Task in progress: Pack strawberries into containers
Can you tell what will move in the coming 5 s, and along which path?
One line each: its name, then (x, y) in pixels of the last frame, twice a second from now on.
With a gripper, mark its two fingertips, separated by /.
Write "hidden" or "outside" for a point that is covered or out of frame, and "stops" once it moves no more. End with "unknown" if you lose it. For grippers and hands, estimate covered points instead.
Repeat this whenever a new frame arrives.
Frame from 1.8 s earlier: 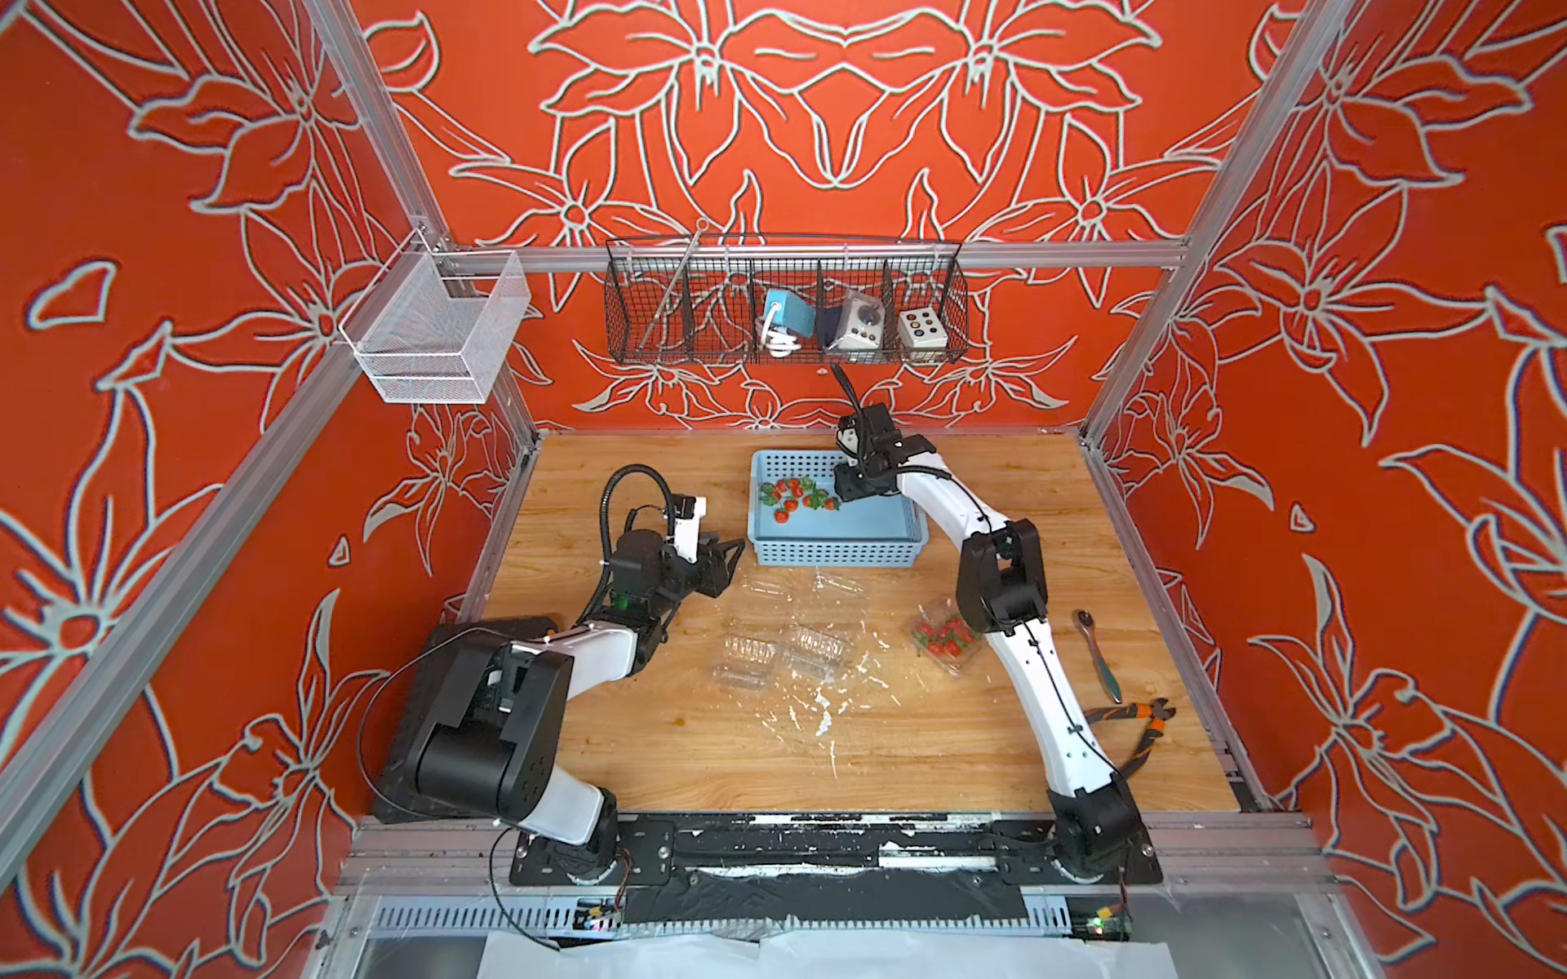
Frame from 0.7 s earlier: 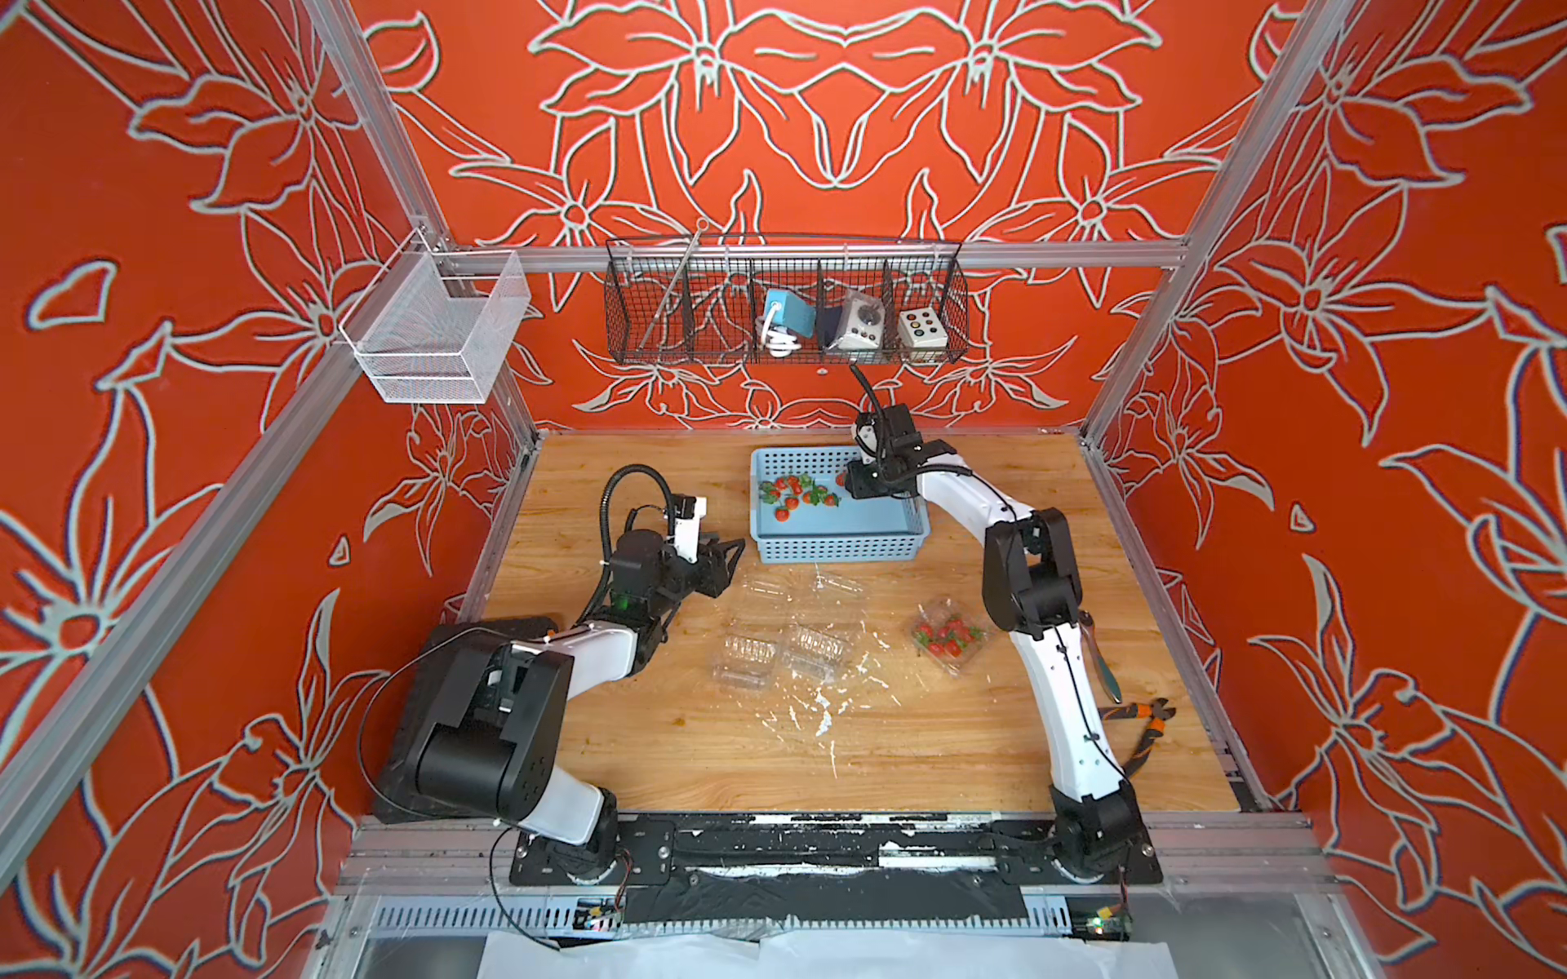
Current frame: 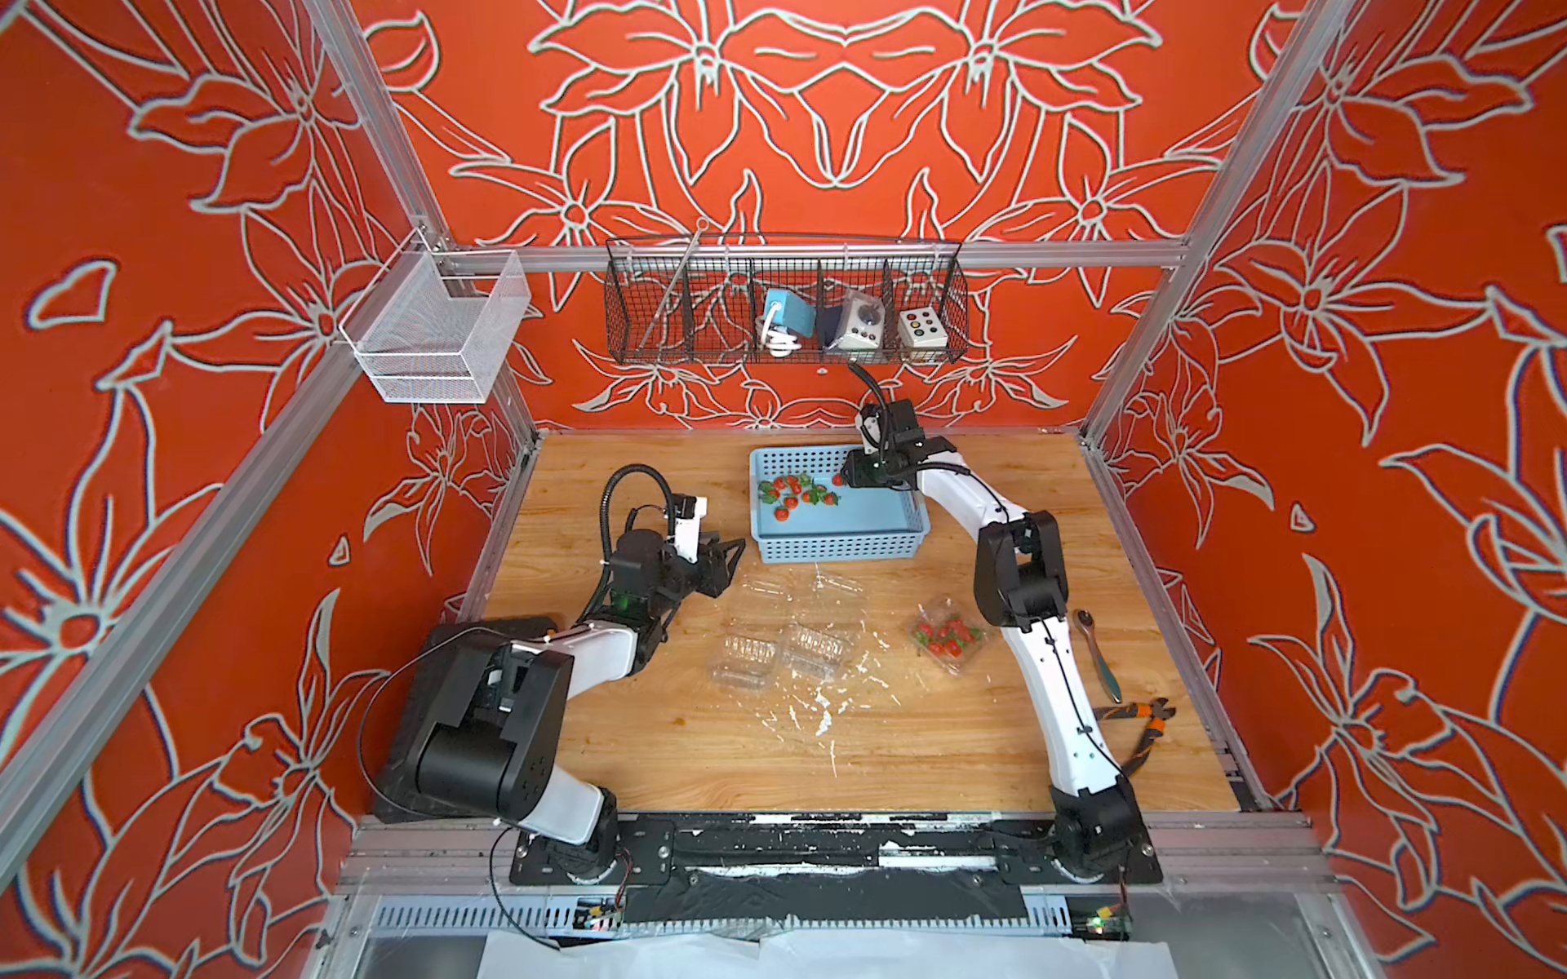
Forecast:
red strawberry: (825, 489) (835, 480) (832, 481) (831, 482) (836, 484) (840, 501) (836, 572) (832, 621) (832, 636) (832, 651) (832, 651)
robot's right gripper: (841, 471)/(856, 472) (846, 474)/(859, 477) (841, 471)/(851, 475) (841, 472)/(841, 472) (843, 470)/(843, 471) (853, 489)/(853, 489) (831, 561)/(831, 561) (831, 631)/(831, 631) (825, 627)/(836, 620) (820, 491)/(840, 485) (821, 497)/(844, 489)

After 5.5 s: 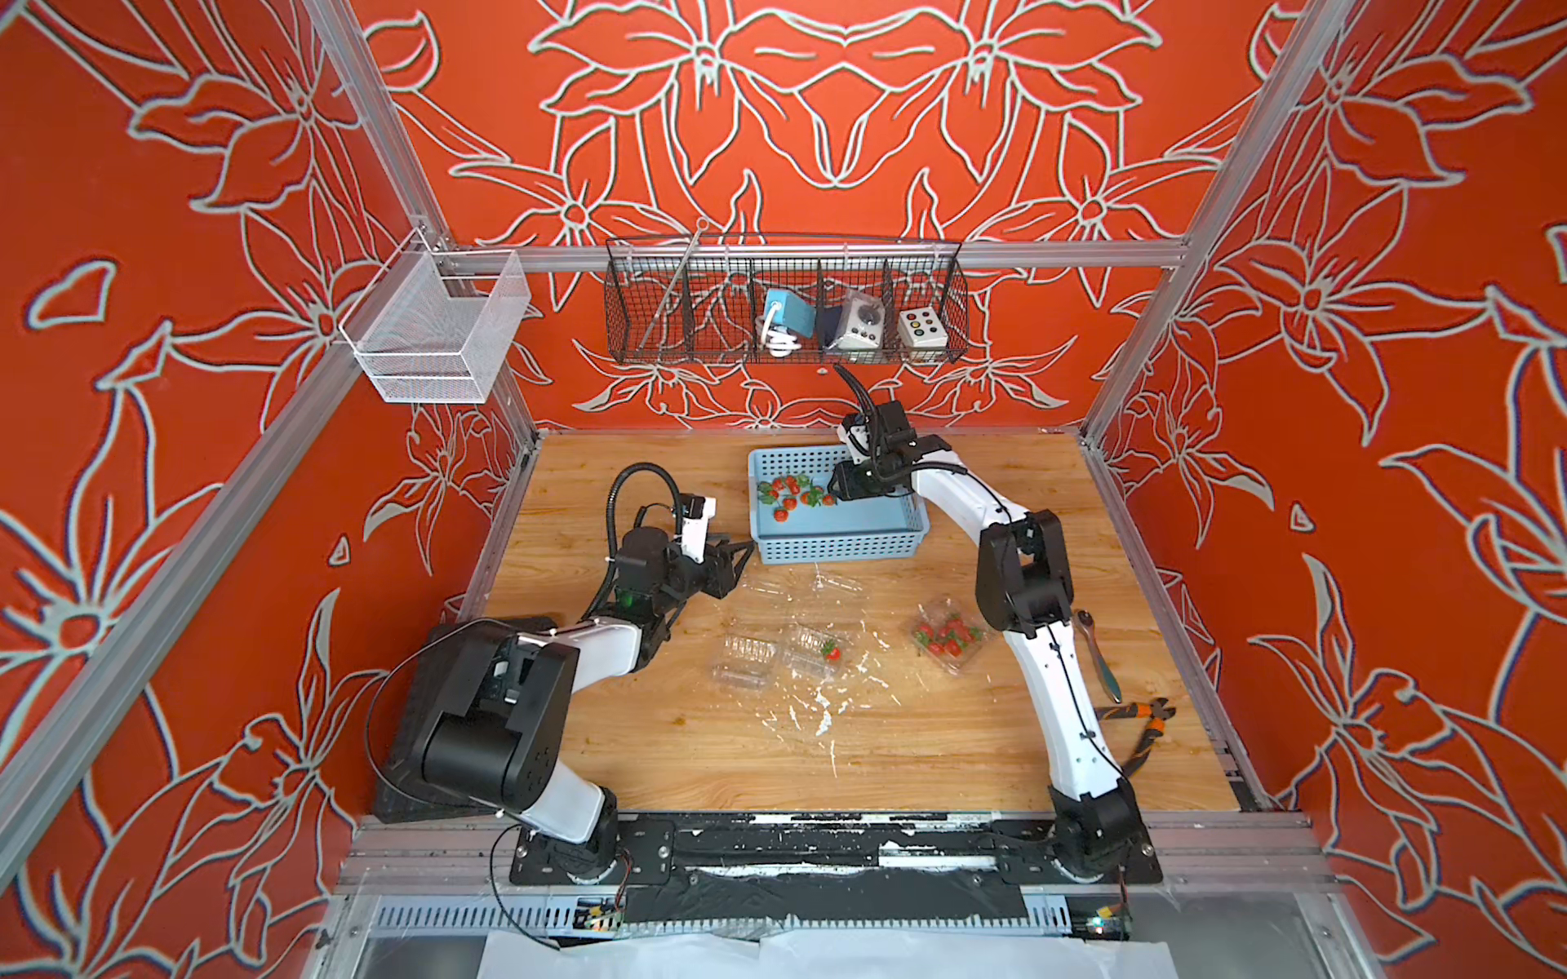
red strawberry: (830, 499) (828, 497) (830, 495) (832, 492) (832, 492) (832, 492) (829, 490) (831, 497) (842, 499) (837, 582) (831, 637)
robot's right gripper: (828, 487)/(845, 486) (828, 496)/(841, 496) (834, 496)/(835, 496) (841, 490)/(841, 490) (829, 478)/(842, 478) (828, 469)/(841, 470) (834, 472)/(836, 472) (835, 484)/(836, 484) (846, 478)/(846, 478) (839, 556)/(839, 556) (832, 629)/(832, 629)

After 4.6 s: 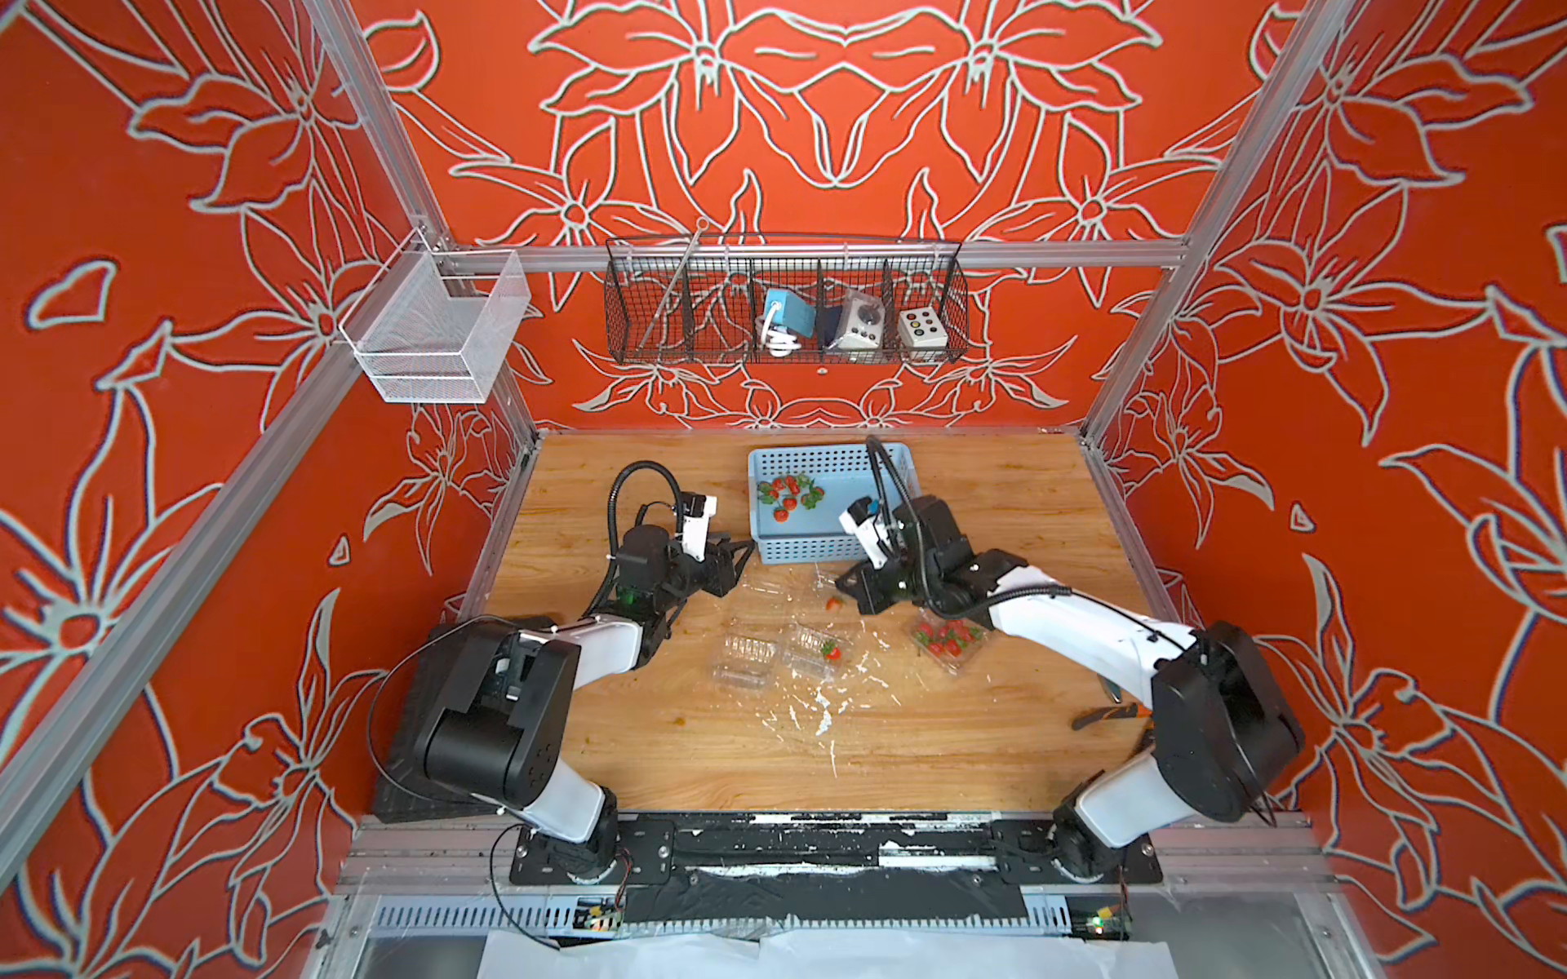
red strawberry: (835, 602) (830, 646) (810, 646) stops
red strawberry: (806, 485) (806, 485) (806, 485) (806, 485) (806, 485) (806, 485) (807, 485) (812, 487) (831, 494) (856, 497) hidden
red strawberry: (818, 494) (818, 494) hidden (818, 494) (818, 494) hidden hidden (820, 497) (830, 503) (842, 507) (852, 512)
red strawberry: (793, 487) (793, 487) (793, 487) (793, 487) (793, 487) (793, 487) (795, 487) (802, 489) (821, 499) stops
robot's right gripper: (836, 584)/(836, 584) (829, 633)/(829, 633) (815, 628)/(828, 618) (819, 480)/(837, 474) (809, 478)/(829, 471) (808, 486)/(830, 479) (808, 482)/(823, 478) (818, 488)/(819, 488) (835, 483)/(835, 483) (861, 487)/(861, 487) (864, 491)/(864, 491)

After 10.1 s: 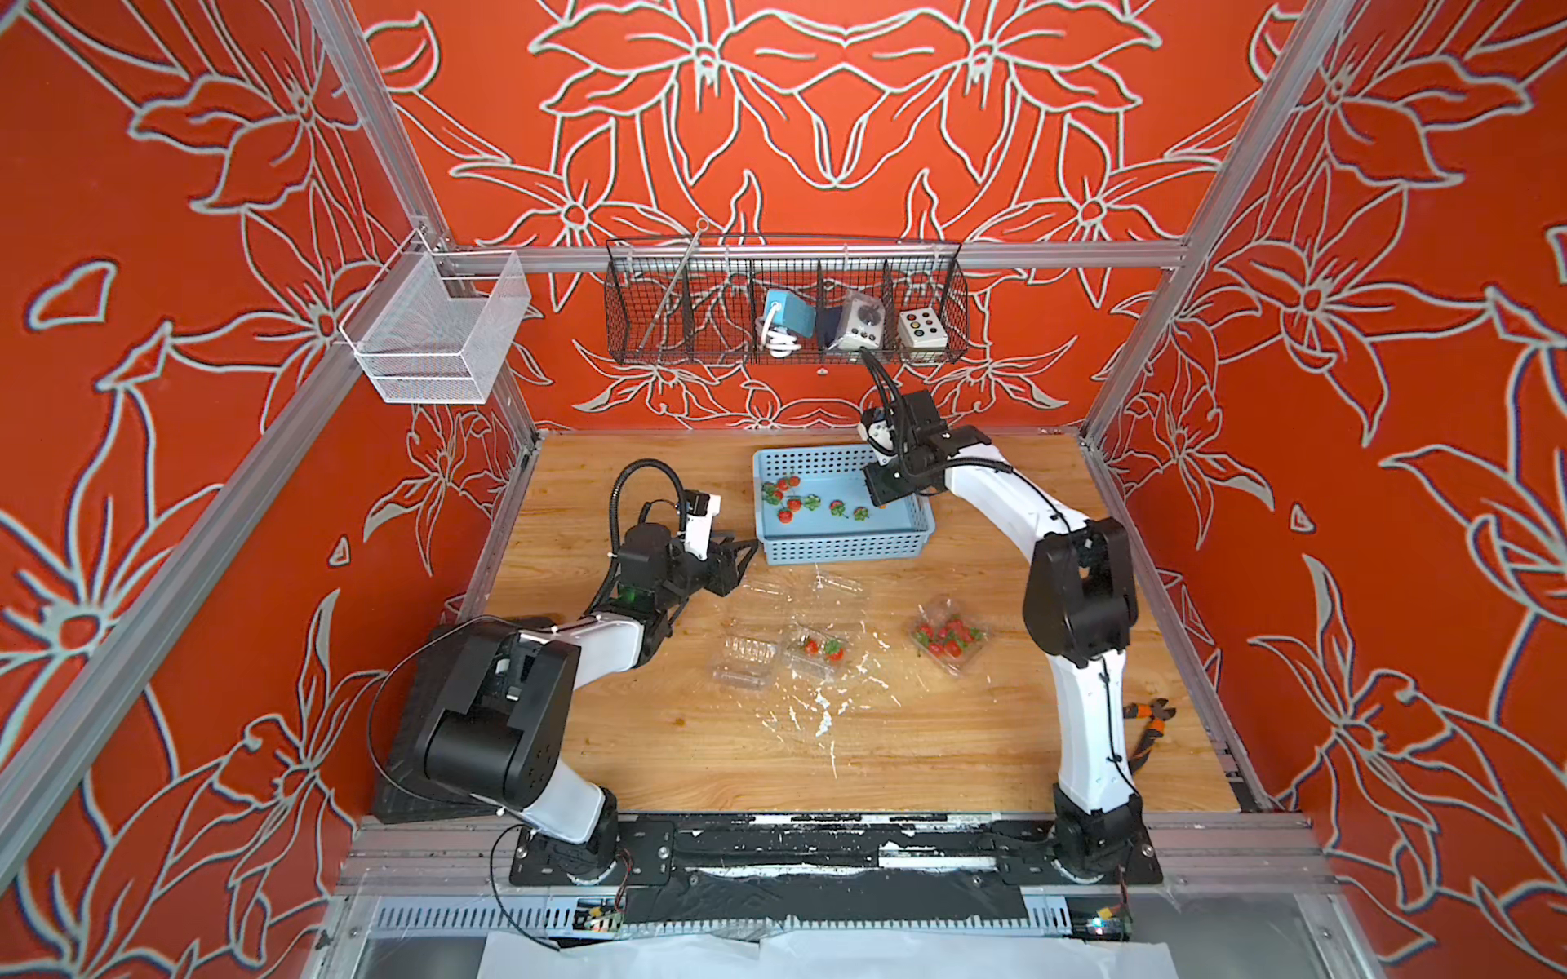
red strawberry: hidden (842, 587) (827, 627) (818, 651) stops
robot's right gripper: (866, 486)/(867, 486) (829, 571)/(829, 571) (807, 629)/(807, 629) (810, 638)/(820, 630) (842, 514)/(861, 507) (846, 499)/(870, 490) (850, 508)/(869, 501) stops

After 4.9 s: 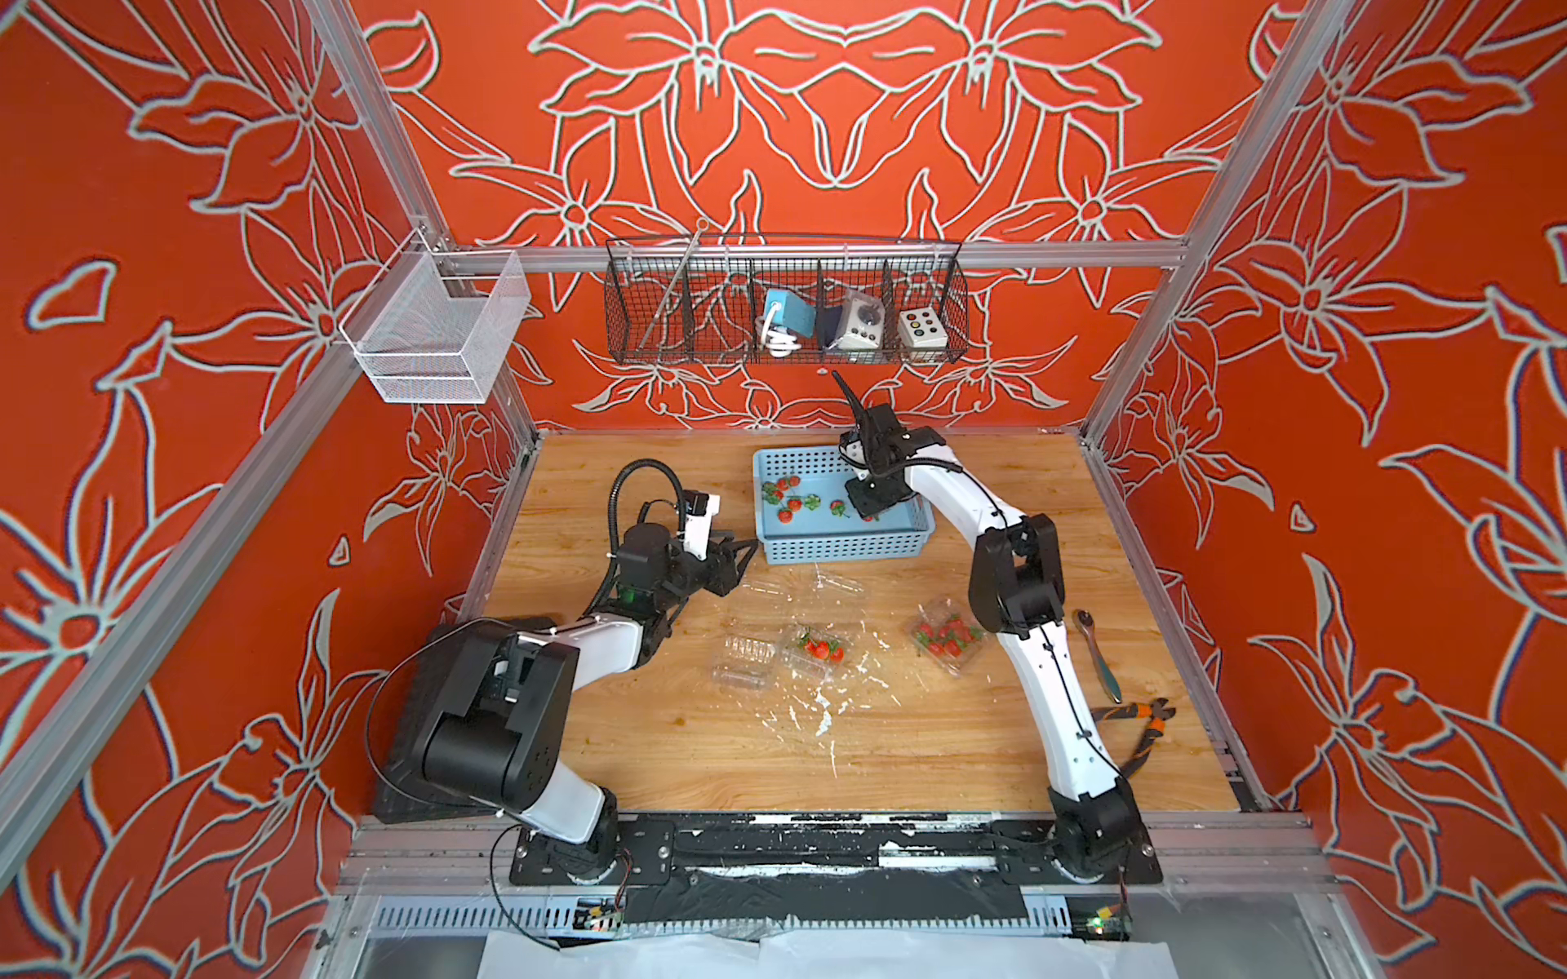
red strawberry: (872, 516) (867, 516) (867, 516) hidden hidden hidden (862, 507) (864, 509) (866, 508) (863, 522) (835, 600)
robot's right gripper: (859, 505)/(862, 504) (860, 504)/(878, 497) (863, 512)/(883, 503) (860, 520)/(880, 510) (865, 520)/(873, 516) (867, 512)/(867, 512) (855, 487)/(870, 481) (849, 496)/(862, 491) (854, 493)/(854, 493) (857, 485)/(858, 485) (820, 582)/(821, 582)

